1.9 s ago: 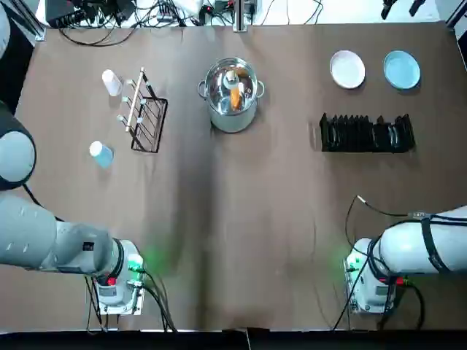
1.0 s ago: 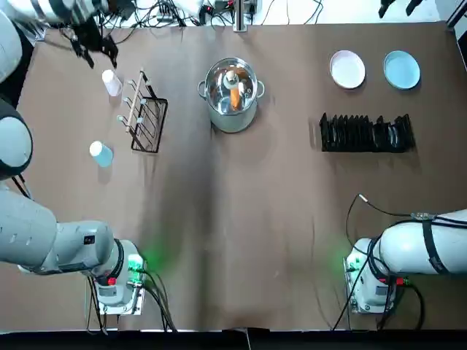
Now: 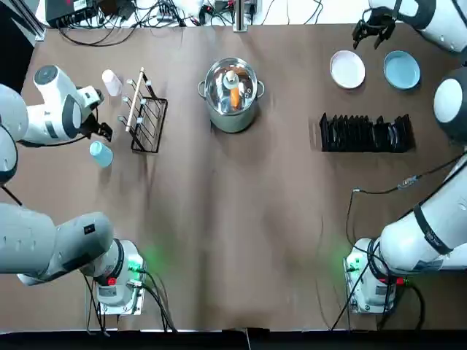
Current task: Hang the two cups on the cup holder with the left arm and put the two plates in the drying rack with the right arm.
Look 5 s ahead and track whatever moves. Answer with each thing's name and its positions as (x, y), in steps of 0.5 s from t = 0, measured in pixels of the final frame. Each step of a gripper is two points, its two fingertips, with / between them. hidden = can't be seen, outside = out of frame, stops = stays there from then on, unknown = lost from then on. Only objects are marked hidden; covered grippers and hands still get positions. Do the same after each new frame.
light blue cup: (101, 154) (102, 154) (102, 155) (103, 155) (101, 152) (93, 100) (102, 96) (112, 95) (119, 96) (121, 100) (128, 107)
light blue plate: (401, 70) (401, 70) (401, 70) (401, 70) (401, 70) (401, 70) (401, 67) (401, 63) (406, 61) (416, 73) (415, 92)
left gripper: (95, 136)/(110, 141) (92, 146)/(109, 148) (93, 148)/(110, 151) (95, 149)/(109, 152) (93, 144)/(107, 148) (82, 92)/(101, 95) (91, 89)/(110, 89) (101, 89)/(120, 87) (108, 90)/(127, 87) (110, 93)/(130, 90) (107, 91)/(131, 86)
right gripper: (355, 49)/(375, 49) (364, 54)/(380, 55) (393, 59)/(405, 62) (410, 67)/(417, 71) (414, 74)/(419, 77) (414, 76)/(417, 79) (416, 67)/(419, 70) (419, 58)/(421, 60) (425, 48)/(427, 50) (431, 49)/(434, 51) (422, 67)/(425, 68)

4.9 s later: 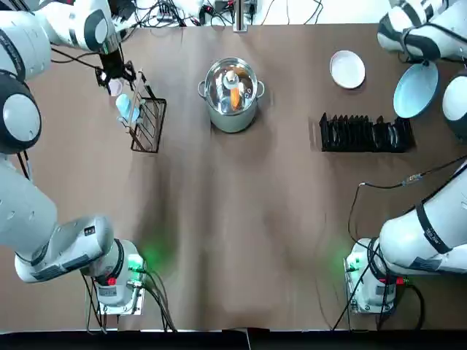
white cup: (112, 82) (112, 82) (112, 82) (112, 82) (112, 82) (110, 80) (107, 75) (108, 64) (121, 68) (124, 78) (126, 84)
light blue plate: (416, 89) (407, 111) (399, 118) (397, 122) (398, 126) stops
white plate: (347, 69) (347, 69) (347, 69) (347, 69) (347, 69) (347, 69) (347, 69) (347, 69) (347, 69) (345, 64) (355, 60)
left gripper: (110, 94)/(134, 89) (85, 69)/(108, 65) (97, 75)/(117, 74) (101, 77)/(119, 77) (101, 76)/(118, 76) (100, 73)/(116, 73) (97, 71)/(113, 69) (98, 61)/(113, 56) (110, 65)/(126, 58) (114, 75)/(130, 68) (117, 82)/(132, 74)
right gripper: (424, 64)/(427, 65) (412, 87)/(415, 87) (402, 94)/(405, 95) (396, 97)/(402, 97) (393, 97)/(403, 98) (382, 91)/(393, 93) (368, 82)/(377, 84) (358, 77)/(366, 80) (359, 75)/(362, 78) (361, 66)/(363, 68) (373, 57)/(375, 59)

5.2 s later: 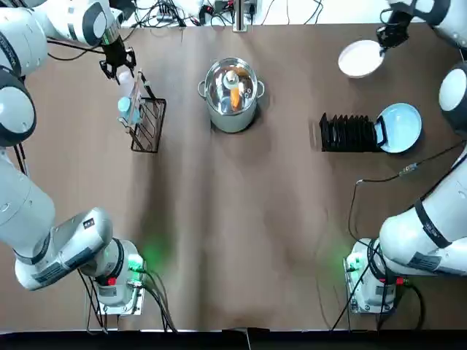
white plate: (361, 59) (396, 80) (402, 96) (392, 114) (385, 119) (380, 123) (380, 126) (383, 127) stops
left gripper: (119, 84)/(134, 77) (118, 86)/(137, 78) (109, 66)/(131, 58) (94, 44)/(118, 46) (83, 32)/(109, 32) (75, 23)/(103, 21) stops
right gripper: (380, 53)/(382, 55) (414, 64)/(417, 66) (417, 74)/(420, 75) (399, 91)/(402, 92) (388, 97)/(391, 98) (380, 101)/(383, 102) (375, 101)/(381, 102) (369, 93)/(379, 93) (363, 77)/(371, 74) (359, 50)/(367, 49) (364, 20)/(380, 20)

